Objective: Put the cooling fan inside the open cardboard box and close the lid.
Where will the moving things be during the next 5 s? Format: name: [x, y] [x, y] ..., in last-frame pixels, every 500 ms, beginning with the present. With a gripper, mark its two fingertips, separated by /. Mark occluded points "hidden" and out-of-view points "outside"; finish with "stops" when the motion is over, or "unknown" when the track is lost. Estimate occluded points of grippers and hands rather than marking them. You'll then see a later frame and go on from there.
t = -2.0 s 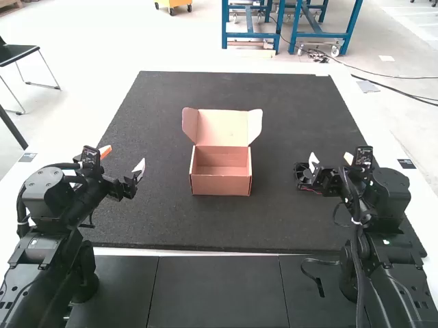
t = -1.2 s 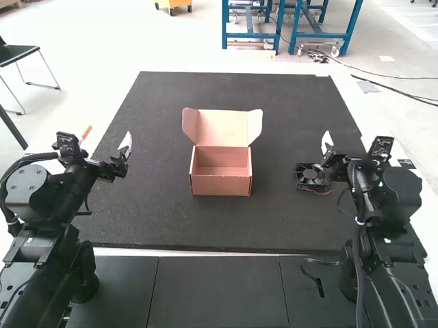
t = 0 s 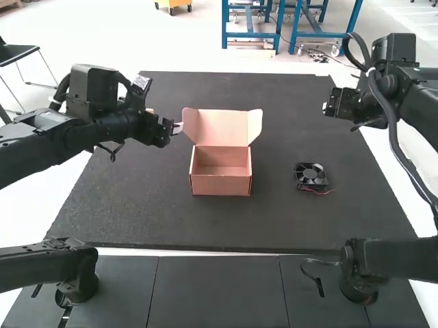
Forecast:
black cooling fan: [311, 176] [311, 176] [311, 176] [311, 176] [311, 176] [312, 177] [313, 178] [313, 169] [313, 152] [285, 152] [237, 172]
robot's left gripper: [153, 112]/[180, 126] [147, 116]/[175, 130] [147, 123]/[173, 139] [148, 126]/[174, 142] [147, 124]/[174, 140] stops
robot's right gripper: [327, 110]/[360, 116] [329, 144]/[359, 146] [322, 168]/[350, 168] [320, 173]/[347, 173] [325, 173]/[353, 174] [324, 176]/[351, 177] [325, 181]/[343, 182] [326, 181]/[326, 181] [330, 154]/[330, 154] [305, 158]/[305, 158] [256, 179]/[256, 179]

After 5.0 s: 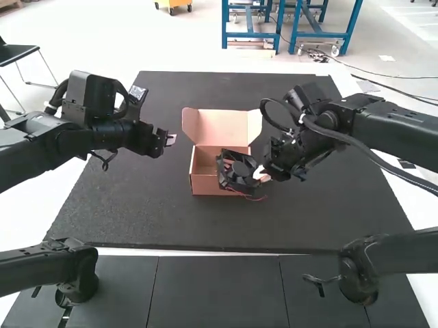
black cooling fan: [237, 172] [230, 168] [223, 164] [217, 159] [220, 153] [221, 152] [222, 156] [221, 165] [216, 173] stops
robot's left gripper: [144, 124]/[172, 138] [144, 124]/[172, 137] [143, 122]/[172, 135] [144, 121]/[172, 134] [144, 121]/[172, 133] [144, 121]/[172, 133] [144, 118]/[173, 131] [144, 117]/[173, 129] [144, 117]/[173, 129] [126, 117]/[157, 125] [128, 113]/[157, 121]
robot's right gripper: [259, 179]/[259, 179] [239, 189]/[239, 189] [229, 166]/[229, 166] [233, 163]/[234, 163] [237, 150]/[237, 150] [237, 154]/[237, 154] [236, 158]/[236, 158] [237, 163]/[237, 163] [225, 165]/[240, 168] [223, 134]/[247, 134] [261, 113]/[285, 109]

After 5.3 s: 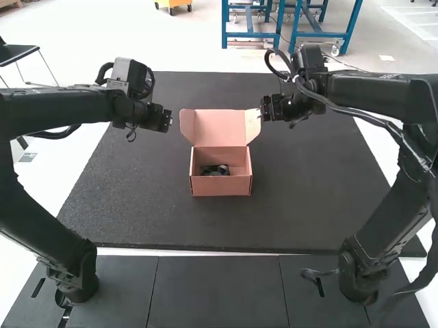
robot's left gripper: [138, 114]/[166, 122] [139, 114]/[168, 121] [143, 118]/[170, 125] [150, 113]/[177, 120] [154, 114]/[181, 121] [154, 114]/[181, 122] [155, 114]/[182, 122] [159, 113]/[186, 121] [159, 113]/[186, 121] [167, 120]/[193, 128] [165, 129]/[191, 137]
robot's right gripper: [259, 116]/[282, 114] [255, 122]/[278, 121] [253, 115]/[275, 114] [255, 118]/[273, 118] [258, 118]/[264, 118] [256, 120]/[260, 120] [252, 119]/[252, 119] [247, 122]/[248, 122] [249, 127]/[249, 127] [250, 129]/[250, 129] [249, 133]/[249, 133]

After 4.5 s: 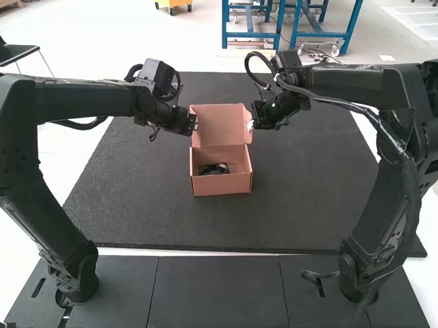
cardboard box with lid: [220, 150] [220, 150] [220, 152] [220, 154] [220, 156] stops
robot's left gripper: [167, 120]/[193, 128] [165, 129]/[191, 137] [162, 133]/[188, 142] [162, 136]/[188, 145] [161, 144]/[187, 153] [162, 146]/[187, 155] [161, 145]/[187, 154] [160, 145]/[186, 154] [146, 143]/[173, 150] [141, 106]/[170, 113] [150, 101]/[178, 107]
robot's right gripper: [250, 129]/[250, 129] [249, 133]/[249, 133] [248, 140]/[248, 140] [246, 152]/[246, 152] [247, 159]/[247, 159] [248, 164]/[248, 164] [246, 170]/[246, 170] [233, 175]/[253, 170] [236, 170]/[257, 165] [243, 122]/[267, 113] [257, 132]/[283, 119]

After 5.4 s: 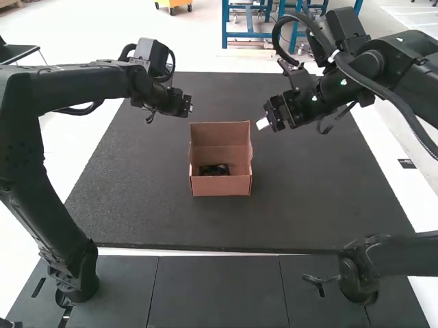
cardboard box with lid: [220, 159] [220, 159] [220, 159] [220, 165] [220, 171] stops
robot's left gripper: [160, 103]/[187, 110] [162, 109]/[189, 116] [170, 116]/[196, 122] [171, 129]/[197, 135] [172, 140]/[196, 146] [179, 150]/[202, 158] [180, 158]/[203, 165] [180, 161]/[204, 167] [170, 139]/[195, 146] [141, 122]/[169, 130] [125, 123]/[157, 133]
robot's right gripper: [261, 126]/[288, 114] [259, 123]/[287, 113] [259, 128]/[286, 117] [259, 128]/[286, 117] [259, 128]/[285, 118] [259, 128]/[285, 118] [258, 128]/[285, 118] [258, 132]/[285, 122] [255, 127]/[282, 118] [274, 118]/[303, 113] [307, 119]/[338, 116]

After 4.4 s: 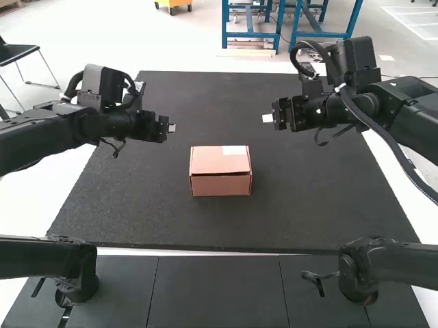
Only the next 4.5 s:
robot's left gripper: [144, 122]/[172, 129] [129, 124]/[160, 133] [109, 119]/[144, 131] [107, 132]/[141, 144] [103, 149]/[136, 158] [88, 151]/[123, 157] stops
robot's right gripper: [267, 119]/[295, 113] [302, 116]/[333, 113] [318, 128]/[352, 125] [315, 153]/[348, 149] [313, 159]/[345, 158] [319, 157]/[351, 159] stops

